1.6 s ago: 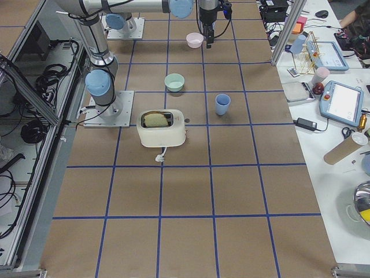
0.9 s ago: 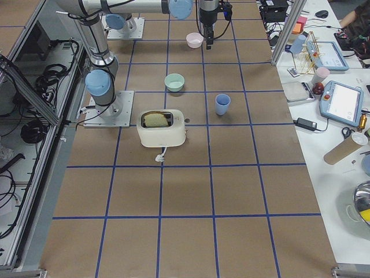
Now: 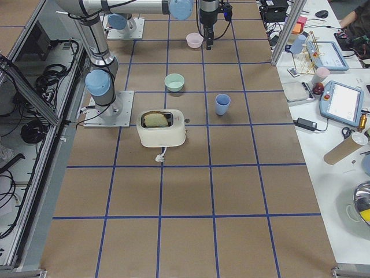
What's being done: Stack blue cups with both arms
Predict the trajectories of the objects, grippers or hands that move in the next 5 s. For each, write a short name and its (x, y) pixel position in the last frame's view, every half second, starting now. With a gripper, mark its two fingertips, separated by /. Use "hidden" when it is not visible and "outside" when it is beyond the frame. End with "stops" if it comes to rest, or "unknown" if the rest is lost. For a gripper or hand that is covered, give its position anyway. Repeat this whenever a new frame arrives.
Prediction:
blue cup: hidden hidden hidden (213, 31) (221, 42) (228, 53) (228, 55) (228, 56) hidden hidden hidden
robot's left gripper: (205, 1)/(207, 8) (206, 18)/(208, 25) (207, 26)/(208, 30) (214, 26)/(214, 27) (228, 36)/(229, 36) (229, 50)/(229, 51) (229, 41)/(232, 48) (224, 14)/(224, 23) outside stops
robot's right gripper: (206, 37)/(209, 49) (206, 37)/(209, 49) (206, 37)/(209, 49) (206, 37)/(209, 50) (206, 38)/(209, 50) (206, 38)/(209, 50) (206, 38)/(208, 50) (214, 54)/(216, 67) (221, 82)/(224, 95) (223, 94)/(226, 107) (222, 103)/(224, 114)

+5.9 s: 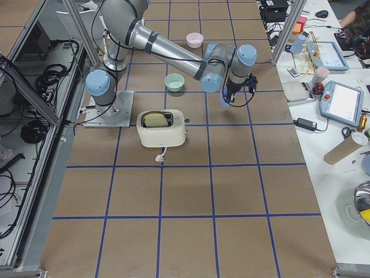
blue cup: (226, 98) (231, 69) (235, 48) (233, 47) (231, 45) (230, 45) (230, 47) stops
robot's right gripper: (227, 101)/(227, 102) (233, 70)/(233, 71) (235, 43)/(235, 44) (232, 39)/(232, 39) (231, 42)/(231, 43) (230, 45)/(230, 46) (230, 47)/(230, 47) (230, 47)/(230, 48) (234, 41)/(235, 49) (232, 44)/(236, 55) (214, 42)/(218, 54)

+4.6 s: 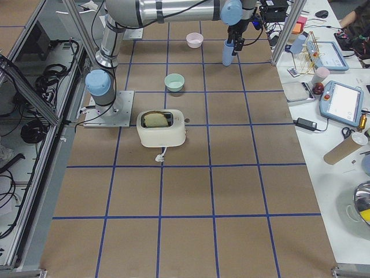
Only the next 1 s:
robot's right gripper: (229, 44)/(233, 55) (211, 41)/(214, 53) (205, 37)/(209, 48)

